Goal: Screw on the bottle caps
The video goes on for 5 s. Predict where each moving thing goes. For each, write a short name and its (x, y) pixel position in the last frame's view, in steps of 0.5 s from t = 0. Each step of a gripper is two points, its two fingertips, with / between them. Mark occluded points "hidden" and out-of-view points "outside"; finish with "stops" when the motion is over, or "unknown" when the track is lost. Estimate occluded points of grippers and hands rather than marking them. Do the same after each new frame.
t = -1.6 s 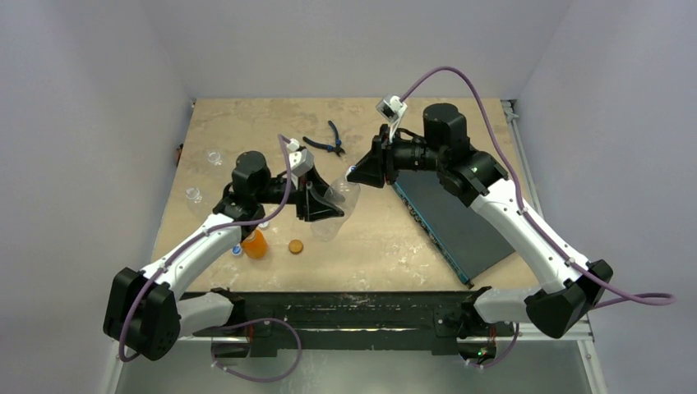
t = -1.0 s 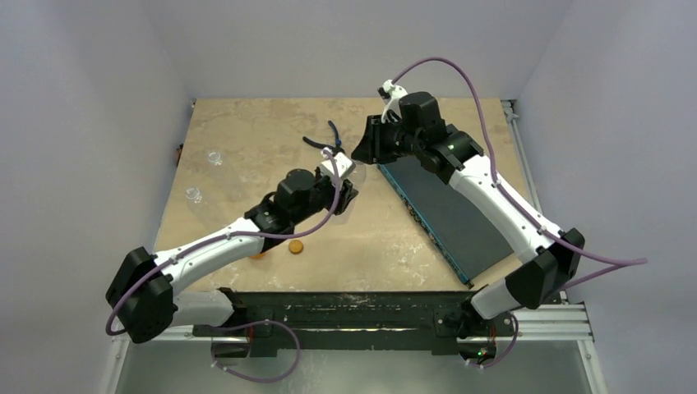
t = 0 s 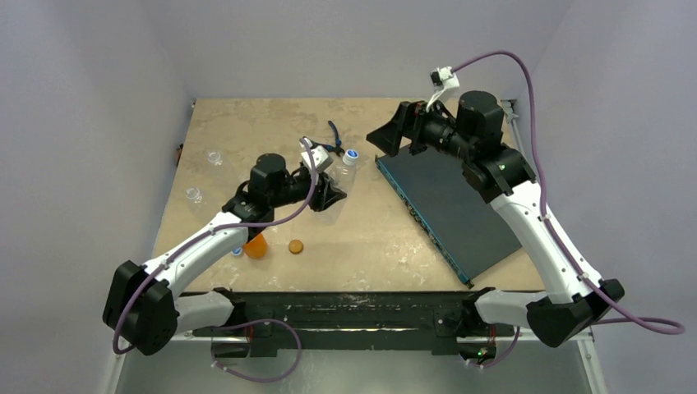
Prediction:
clear plastic bottle with blue cap: (339, 188) (336, 204) (334, 213) (335, 211) (339, 204) (348, 187) (347, 185) (351, 211) (349, 218) (348, 218) (349, 205)
blue and white bottle cap: (351, 156) (351, 168) (350, 176) (350, 175) (350, 173) hidden (360, 155) (368, 177) hidden hidden hidden
robot's left gripper: (339, 184)/(346, 193) (342, 205)/(343, 215) (343, 208)/(343, 218) (343, 208)/(343, 219) (345, 194)/(350, 203) (346, 182)/(356, 189) (345, 180)/(352, 189) (357, 205)/(357, 215) stops
robot's right gripper: (368, 135)/(393, 128) (360, 175)/(369, 161) (347, 188)/(354, 174) (345, 182)/(350, 173) (345, 165)/(352, 161) (350, 154)/(363, 152) (361, 137)/(388, 133) (364, 166)/(378, 152) (359, 184)/(368, 170) stops

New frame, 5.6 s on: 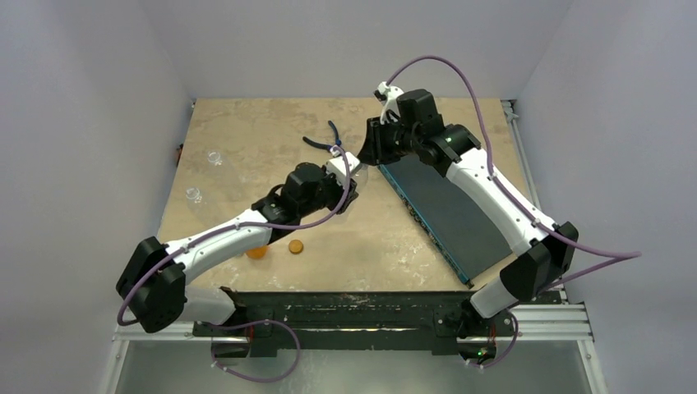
clear plastic bottle with blue cap: (351, 188) (346, 181) (345, 196) (344, 218) (344, 221) (345, 221) (345, 221) (345, 221) (345, 219) (348, 202) (350, 191)
blue and white bottle cap: hidden (360, 155) hidden (359, 183) (360, 186) (360, 189) (360, 189) (360, 189) (360, 189) hidden hidden
robot's left gripper: (349, 184)/(357, 193) (341, 177)/(351, 185) (345, 189)/(350, 199) (352, 213)/(351, 223) (352, 215)/(350, 225) (352, 216)/(351, 226) (353, 215)/(351, 225) (353, 215)/(352, 225) (354, 215)/(353, 224) (351, 194)/(356, 203) (346, 186)/(354, 195)
robot's right gripper: (358, 159)/(366, 157) (346, 147)/(376, 147) (366, 149)/(390, 139) (362, 184)/(372, 169) (355, 190)/(360, 179) (354, 186)/(358, 179) (354, 187)/(358, 179) (354, 187)/(358, 179) (354, 186)/(359, 179) (353, 168)/(361, 163) (355, 160)/(367, 160)

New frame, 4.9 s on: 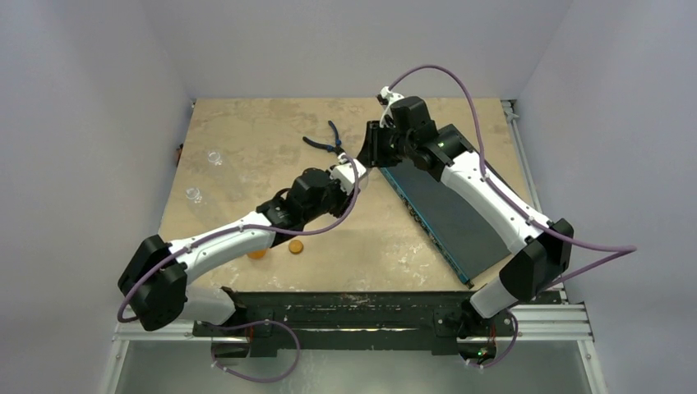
clear plastic bottle with blue cap: (351, 192) (345, 186) (348, 212) (349, 213) (351, 202) (348, 189) (347, 185) (347, 179) (351, 155) (376, 115) (379, 110)
blue and white bottle cap: hidden (359, 159) (364, 180) hidden hidden hidden hidden hidden hidden hidden hidden
robot's left gripper: (346, 186)/(354, 195) (348, 181)/(353, 191) (356, 204)/(356, 214) (357, 207)/(356, 218) (356, 195)/(359, 204) (353, 175)/(361, 184) (354, 175)/(362, 185) (351, 171)/(360, 182) (324, 149)/(350, 169) (292, 152)/(325, 166) (281, 155)/(315, 167)
robot's right gripper: (356, 161)/(366, 160) (359, 150)/(387, 144) (358, 173)/(372, 160) (356, 182)/(364, 173) (356, 170)/(363, 164) (348, 169)/(373, 162) (347, 173)/(370, 167) (353, 166)/(363, 164) (352, 139)/(363, 137) (370, 107)/(381, 106) (375, 103)/(385, 101)

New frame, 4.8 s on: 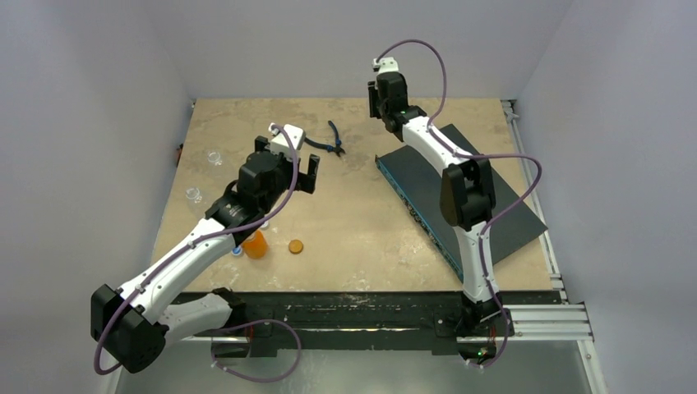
robot's left gripper: (282, 154)/(316, 166) (281, 155)/(315, 168) (281, 156)/(316, 169) (282, 156)/(316, 169) (282, 157)/(316, 170) (283, 158)/(317, 171) (283, 158)/(317, 171) (258, 165)/(295, 170) (214, 179)/(254, 171) (187, 159)/(214, 147) (201, 158)/(221, 149)
robot's right gripper: (374, 105)/(384, 103) (376, 103)/(385, 101) (374, 103)/(385, 102) (373, 105)/(385, 103) (367, 107)/(389, 103) (366, 109)/(390, 105) (365, 110)/(391, 105) (371, 113)/(402, 112) (343, 149)/(372, 144) (338, 156)/(366, 151) (339, 154)/(367, 149)

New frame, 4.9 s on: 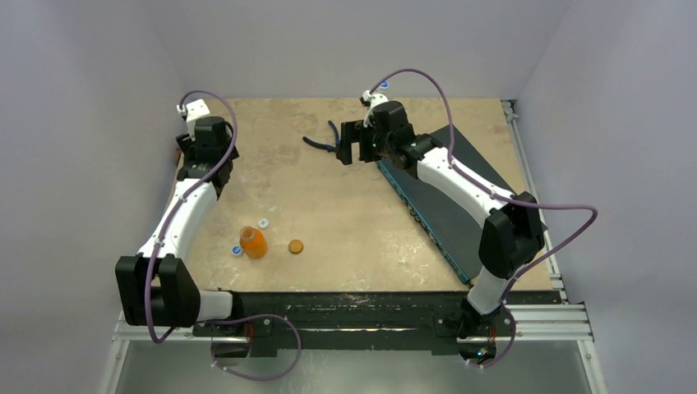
clear plastic bottle: (227, 178) (227, 178) (297, 144) (321, 166) (332, 175) (334, 173) (324, 152) (319, 143) stops
robot's left gripper: (199, 157)/(221, 148) (210, 153)/(219, 150) (282, 117)/(291, 118) (316, 145)/(322, 146) (320, 146)/(326, 147) (324, 139)/(329, 140) (311, 134)/(327, 139) (312, 138)/(329, 142) (315, 136)/(329, 139) (318, 139)/(335, 142) (319, 140)/(335, 143)
robot's right gripper: (339, 155)/(367, 149) (338, 156)/(366, 150) (340, 159)/(365, 146) (332, 187)/(353, 168) (333, 202)/(354, 183) (336, 200)/(348, 189) (321, 187)/(331, 179) (312, 176)/(321, 171) (311, 173)/(321, 168) (315, 174)/(326, 169) (312, 176)/(329, 169)

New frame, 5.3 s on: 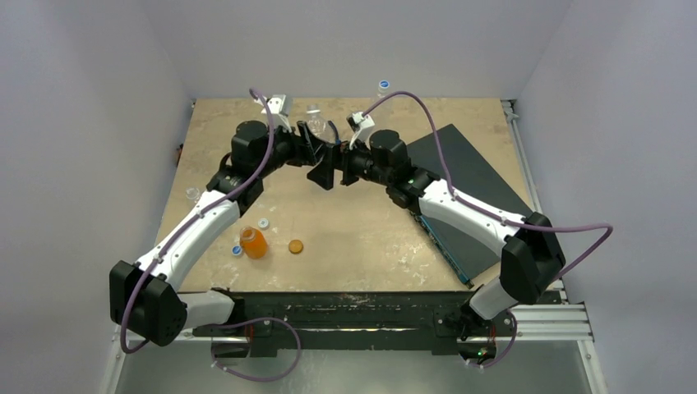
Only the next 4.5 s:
clear plastic bottle: (317, 140) (285, 133) (255, 130) (254, 129) (253, 128) (257, 130) (274, 139) (300, 163) (315, 188) (322, 191)
white bottle cap: (264, 224) (264, 224) (264, 224) (264, 224) hidden hidden hidden hidden (365, 145) (354, 156)
robot's left gripper: (311, 142)/(328, 144) (267, 125)/(289, 126) (243, 117)/(267, 117) (238, 118)/(264, 118) (238, 118)/(264, 118) (241, 118)/(266, 119) (262, 125)/(285, 129) (305, 154)/(321, 168) (316, 176)/(325, 195) (325, 177)/(332, 198)
robot's right gripper: (309, 174)/(332, 164) (313, 179)/(336, 171) (277, 216)/(294, 203) (262, 222)/(277, 209) (257, 229)/(272, 216) (262, 223)/(271, 214) (296, 209)/(303, 204) (363, 147)/(372, 147) (364, 145)/(368, 143) (354, 156)/(357, 155)

